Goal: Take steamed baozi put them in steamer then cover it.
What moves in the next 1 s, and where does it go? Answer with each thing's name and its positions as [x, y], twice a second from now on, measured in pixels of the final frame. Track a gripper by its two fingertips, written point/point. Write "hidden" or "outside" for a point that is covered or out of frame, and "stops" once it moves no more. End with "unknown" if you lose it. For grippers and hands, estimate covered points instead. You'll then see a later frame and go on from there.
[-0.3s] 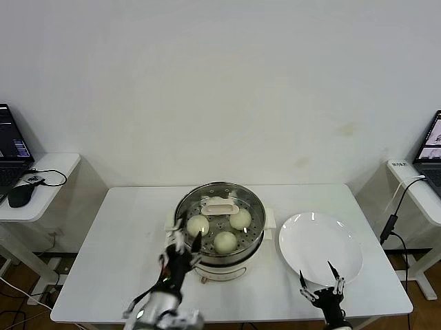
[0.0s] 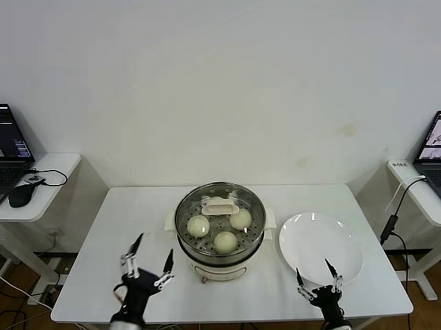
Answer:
robot's left gripper: [152, 229]/[178, 246] [113, 261]/[147, 261] [112, 274]/[144, 272]
robot's right gripper: [328, 261]/[300, 268] [327, 266]/[299, 274] [322, 270]/[294, 280]

